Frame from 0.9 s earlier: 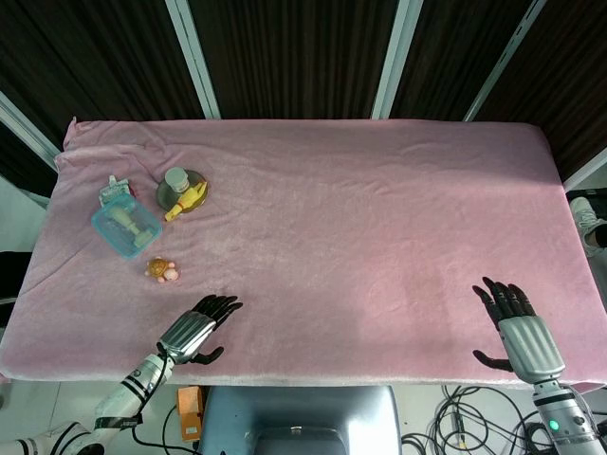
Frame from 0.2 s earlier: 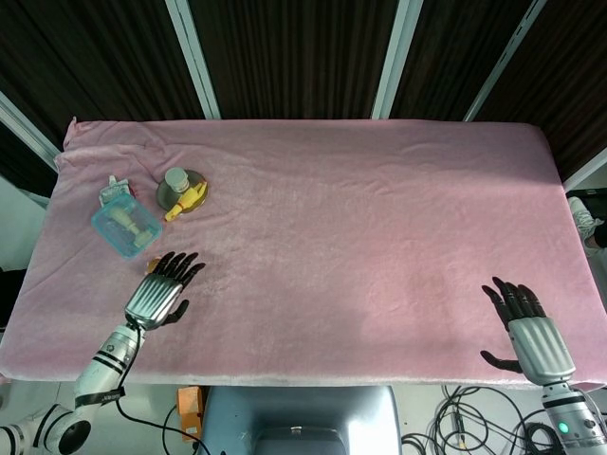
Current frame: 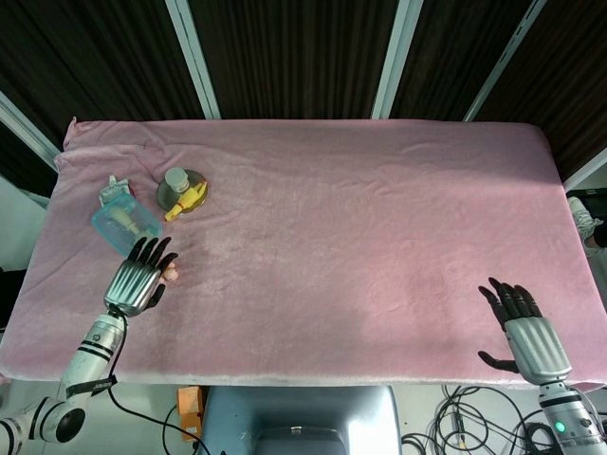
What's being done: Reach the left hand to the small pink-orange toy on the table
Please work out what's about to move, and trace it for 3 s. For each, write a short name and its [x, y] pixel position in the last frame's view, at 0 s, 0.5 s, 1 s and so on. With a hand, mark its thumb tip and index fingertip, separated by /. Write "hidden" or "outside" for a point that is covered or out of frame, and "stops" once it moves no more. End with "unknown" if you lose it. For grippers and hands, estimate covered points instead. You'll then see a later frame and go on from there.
left robot hand: [163, 285]/[177, 255] [158, 281]/[170, 254] [156, 280]/[165, 256] [162, 278]/[168, 257] [166, 278]/[173, 258] [149, 306]/[154, 277] [114, 356]/[120, 309]

